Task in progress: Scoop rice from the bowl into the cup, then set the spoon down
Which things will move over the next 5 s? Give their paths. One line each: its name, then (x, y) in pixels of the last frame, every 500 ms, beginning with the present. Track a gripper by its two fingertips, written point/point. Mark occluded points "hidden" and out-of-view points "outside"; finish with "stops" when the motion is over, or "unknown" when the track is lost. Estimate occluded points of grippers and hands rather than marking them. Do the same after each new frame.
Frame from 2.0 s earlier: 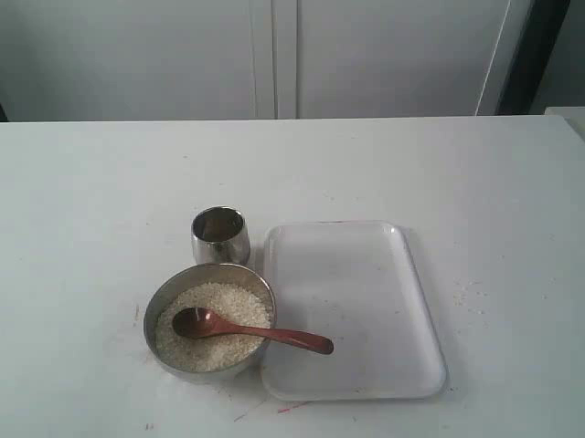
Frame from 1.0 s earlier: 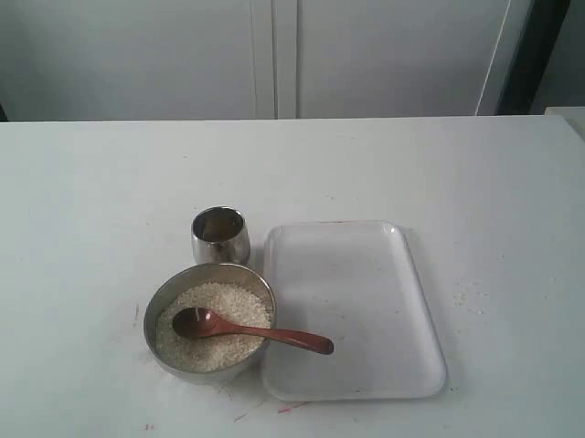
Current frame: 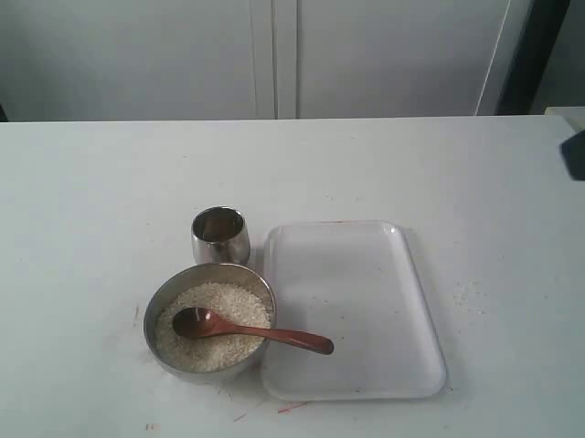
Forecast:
black robot gripper: outside (469, 276)/(490, 255) (294, 351)/(311, 306) (286, 368)/(301, 327) (289, 373)/(300, 336) (291, 377)/(300, 342) (295, 370)/(303, 336) (296, 356)/(305, 323) (295, 351)/(302, 324) (296, 346)/(301, 327) (297, 340)/(300, 329)

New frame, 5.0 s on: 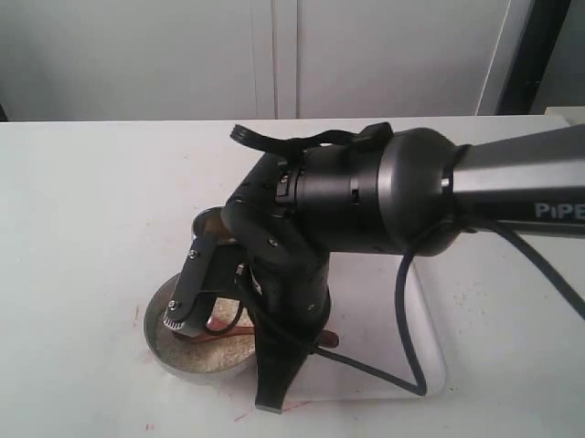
brown wooden spoon: (256, 331) (263, 324) hidden hidden (286, 273) (284, 284) (281, 295) (277, 304) (268, 305) (259, 307) (265, 291)
black robot gripper: (297, 340)/(300, 329) (307, 336)/(311, 324) (336, 321)/(342, 303) (323, 298)/(325, 282) (309, 275)/(308, 262) (307, 287)/(306, 274) (304, 299)/(304, 287) (301, 310)/(301, 297) (294, 313)/(296, 300) (287, 316)/(290, 303) (298, 305)/(301, 292)

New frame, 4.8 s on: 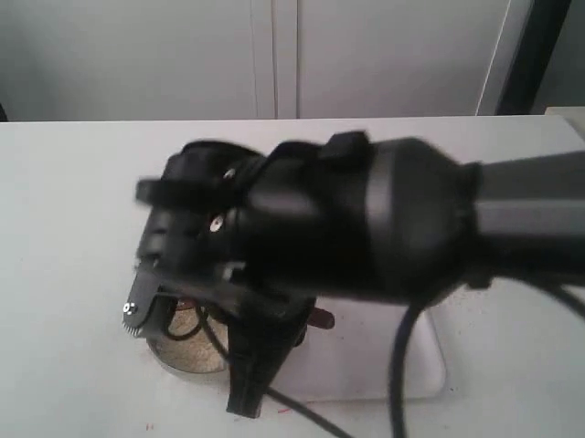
brown wooden spoon: (254, 308) (282, 266) (277, 269) (309, 172) (290, 187) (272, 208) (272, 193) (272, 206) stops
black robot gripper: (283, 318)/(286, 305) (319, 286)/(324, 273) (316, 294)/(322, 281) (333, 194)/(341, 184) (310, 203)/(316, 193) (295, 220)/(299, 209) (296, 202)/(298, 191) (296, 212)/(296, 201) (292, 206)/(292, 195) (292, 200)/(291, 189) (292, 201)/(291, 190)

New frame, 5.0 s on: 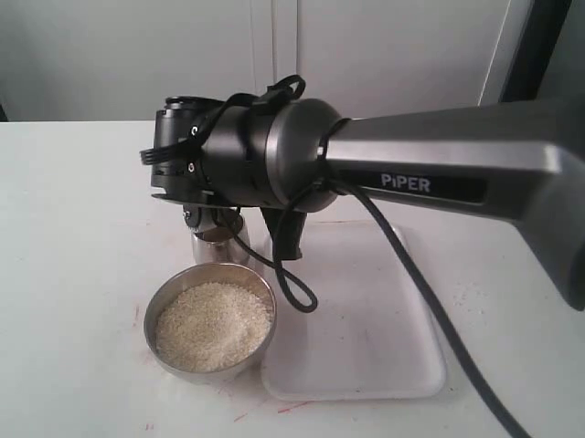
brown wooden spoon: (271, 203) hidden hidden hidden hidden hidden (287, 172) (279, 168) (277, 166) (280, 173) (282, 164)
black robot gripper: (292, 201)/(291, 190) (292, 188)/(290, 177) (292, 176)/(290, 165) (293, 167)/(290, 156) (297, 171)/(294, 160) (310, 172)/(306, 162) (307, 169)/(304, 159) (299, 164)/(295, 154) (297, 164)/(294, 154) (302, 173)/(299, 162) (308, 168)/(307, 156)

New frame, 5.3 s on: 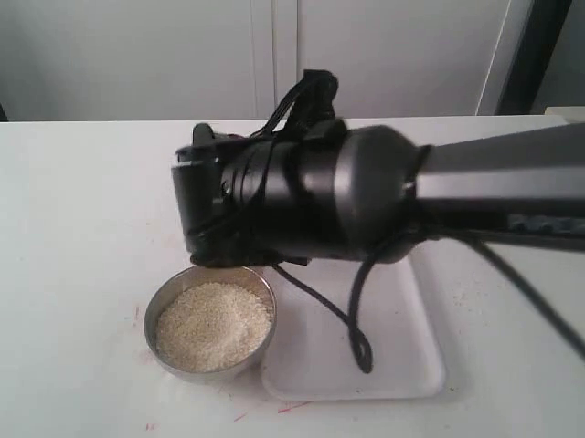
brown wooden spoon: (288, 151) (335, 167) (382, 233) (377, 274) (365, 280) (345, 273) (345, 295) (345, 291) (345, 298) stops
black robot gripper: (318, 158)/(318, 146) (354, 190)/(363, 180) (390, 264)/(404, 258) (383, 302)/(396, 299) (369, 308)/(381, 306) (344, 297)/(355, 296) (345, 318)/(356, 316) (347, 311)/(359, 308) (353, 308)/(374, 303) (356, 307)/(382, 300) outside

